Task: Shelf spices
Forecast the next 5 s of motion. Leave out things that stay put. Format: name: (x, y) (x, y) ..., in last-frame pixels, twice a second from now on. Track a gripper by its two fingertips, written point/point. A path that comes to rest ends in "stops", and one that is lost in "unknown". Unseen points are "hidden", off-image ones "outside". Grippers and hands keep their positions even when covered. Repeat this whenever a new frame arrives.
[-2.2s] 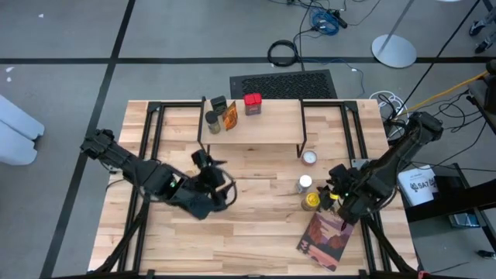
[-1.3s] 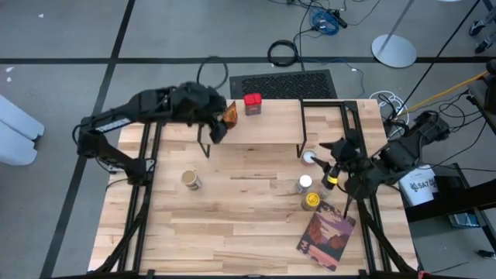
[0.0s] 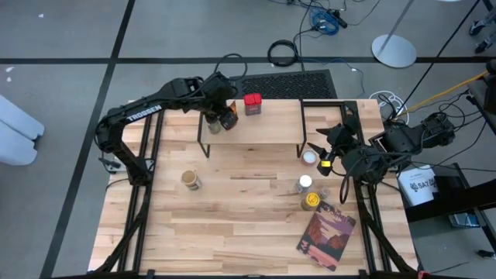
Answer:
orange spice pouch: (230, 116) (230, 116) (231, 117) (232, 118) (233, 121) (235, 125) (239, 128) (240, 129) (241, 130) (242, 131) (254, 132)
robot's left gripper: (224, 106)/(231, 114) (227, 111)/(230, 115) (228, 113)/(228, 113) (229, 114)/(229, 114) (229, 117)/(229, 117) (230, 119)/(230, 119) (233, 123)/(233, 123) (234, 124)/(234, 124) (234, 124)/(234, 124) (235, 122)/(236, 124) (238, 108)/(242, 120)
robot's right gripper: (309, 142)/(316, 130) (309, 142)/(316, 130) (309, 142)/(316, 130) (307, 143)/(314, 130) (289, 139)/(294, 125) (254, 129)/(256, 115) (246, 124)/(246, 109) (240, 126)/(240, 115) (240, 123)/(240, 120) (240, 125)/(240, 125) (256, 125)/(256, 125)

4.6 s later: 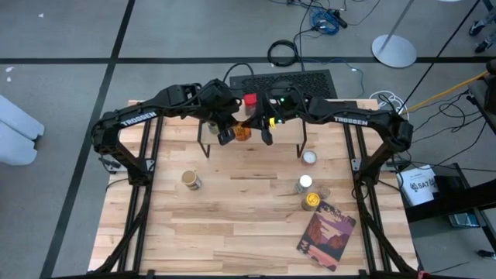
orange spice pouch: (242, 131) (258, 132) (280, 141) (308, 155) (321, 168) (323, 172) (323, 173) (321, 176) (319, 178) stops
robot's left gripper: (236, 122)/(237, 125) (236, 104)/(242, 118) (230, 110)/(235, 127) (231, 126)/(235, 143) (236, 137)/(239, 155) (237, 142)/(240, 160) (239, 141)/(242, 159) (240, 141)/(243, 160) stops
robot's right gripper: (242, 125)/(242, 125) (260, 125)/(260, 125) (284, 135)/(284, 135) (312, 152)/(312, 152) (322, 165)/(322, 165) (326, 162)/(326, 162) (324, 168)/(324, 168) (322, 171)/(322, 171) (320, 173)/(320, 173) (320, 176)/(321, 175) (319, 179)/(320, 175)

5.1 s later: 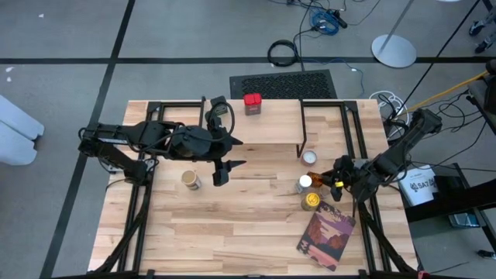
robot's left gripper: (243, 144)/(246, 162) (242, 139)/(246, 157) (231, 108)/(239, 124) (213, 99)/(222, 112) (206, 110)/(214, 124) (205, 108)/(214, 126) (200, 100)/(211, 115) (204, 106)/(213, 122) (208, 108)/(216, 124) (209, 111)/(215, 125) (209, 113)/(214, 124)
robot's right gripper: (318, 179)/(320, 175) (324, 163)/(327, 155) (321, 152)/(324, 142) (320, 139)/(324, 129) (319, 130)/(323, 120) (302, 131)/(305, 122) (287, 129)/(290, 120) (281, 126)/(284, 117) stops

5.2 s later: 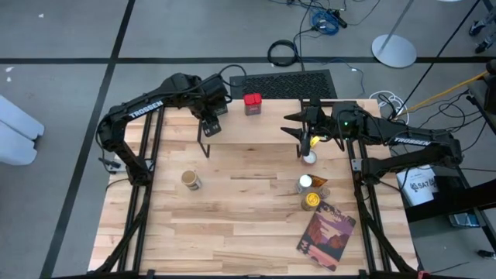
black-lidded spice jar: (212, 122) (214, 125) (216, 128) (224, 132) (231, 137) (234, 140) (234, 141) (233, 141) (230, 146) (230, 150) (230, 155)
robot's left gripper: (209, 114)/(214, 124) (210, 118)/(216, 127) (208, 119)/(217, 126) (216, 125)/(226, 129) (223, 126)/(233, 131) (226, 128)/(237, 133) (226, 127)/(236, 133) (225, 124)/(237, 132) (217, 126)/(222, 141) (221, 132)/(223, 155) (229, 146)/(228, 168)
robot's right gripper: (281, 127)/(284, 117) (272, 130)/(274, 121) (244, 133)/(247, 122) (231, 144)/(235, 130) (229, 142)/(235, 127) (228, 139)/(233, 126) (229, 137)/(232, 130) (228, 141)/(230, 134) (226, 152)/(227, 144) (226, 158)/(226, 150) (226, 162)/(226, 154)

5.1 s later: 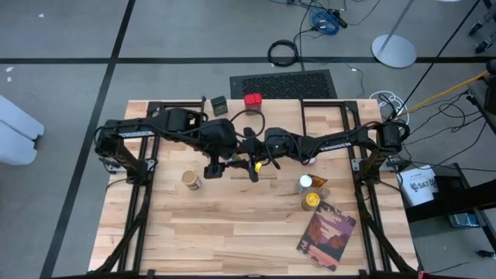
black-lidded spice jar: (230, 156) (230, 156) (230, 156) (230, 156) (230, 156) (230, 157) (230, 159) (231, 161) (232, 162) (225, 166) (215, 176)
robot's left gripper: (229, 147)/(228, 167) (228, 144)/(227, 161) (230, 146)/(230, 162) (230, 147)/(230, 160) (229, 148)/(228, 162) (229, 149)/(229, 161) (229, 149)/(229, 162) (228, 151)/(227, 164) (228, 152)/(227, 165) (221, 156)/(220, 169) (211, 167)/(211, 179)
robot's right gripper: (227, 162)/(226, 154) (227, 162)/(226, 154) (227, 162)/(226, 154) (227, 162)/(226, 154) (227, 162)/(226, 154) (227, 162)/(226, 154) (227, 166)/(226, 153) (231, 172)/(228, 159) (236, 167)/(233, 153) (256, 157)/(254, 142) (274, 185)/(269, 171)

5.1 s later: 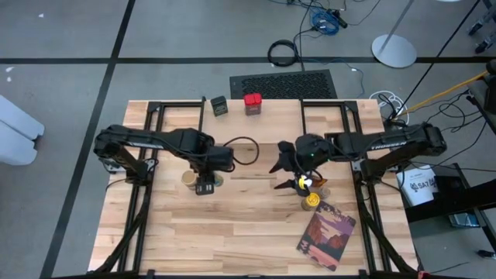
robot's left gripper: (209, 168)/(210, 180) (204, 168)/(206, 180) (206, 169)/(207, 181) (207, 172)/(207, 183) (205, 172)/(206, 183) (207, 173)/(207, 184) (207, 173)/(207, 184) (207, 173)/(208, 184) (209, 171)/(210, 187) (217, 151)/(220, 168) (221, 127)/(230, 144)
robot's right gripper: (274, 188)/(270, 174) (275, 189)/(270, 175) (274, 189)/(269, 175) (274, 189)/(269, 175) (274, 189)/(269, 175) (274, 189)/(269, 175) (274, 189)/(269, 175) (274, 189)/(269, 175) (274, 189)/(269, 175) (271, 176)/(268, 161) (272, 131)/(273, 116)

